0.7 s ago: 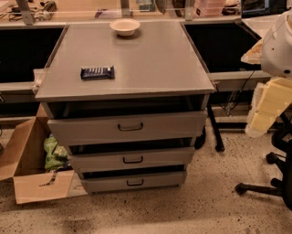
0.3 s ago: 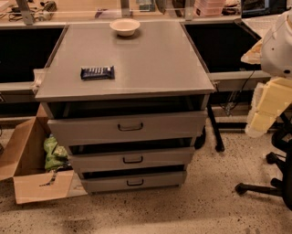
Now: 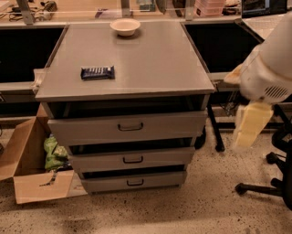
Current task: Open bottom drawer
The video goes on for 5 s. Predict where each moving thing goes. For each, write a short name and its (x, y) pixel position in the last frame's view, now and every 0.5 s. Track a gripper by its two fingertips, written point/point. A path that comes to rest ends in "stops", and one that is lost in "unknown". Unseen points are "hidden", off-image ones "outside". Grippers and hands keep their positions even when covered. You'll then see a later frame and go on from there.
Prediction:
robot gripper with yellow fingers: (225, 80)/(237, 149) (200, 119)/(213, 180) (188, 138)/(200, 194) (181, 148)/(192, 200) (175, 159)/(183, 207) (174, 163)/(182, 208) (173, 167)/(181, 209) (172, 170)/(181, 210) (172, 172)/(182, 209) (170, 172)/(180, 208) (167, 172)/(177, 206)

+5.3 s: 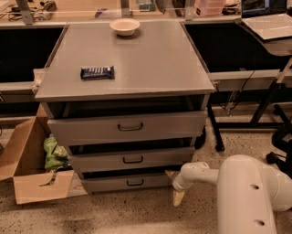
grey drawer with black handle: (134, 179) (134, 179) (134, 179) (134, 179) (134, 184) (135, 189) (135, 189) (135, 189) (135, 190) (135, 198) (136, 203)
robot gripper with yellow fingers: (166, 171)/(176, 205) (166, 170)/(175, 203) (167, 170)/(174, 202) (167, 170)/(171, 193) (168, 178)/(170, 193) (167, 179)/(172, 202) (165, 175)/(174, 208) (163, 179)/(172, 213) (162, 189)/(170, 221) (163, 203)/(167, 221) (162, 205)/(169, 227)

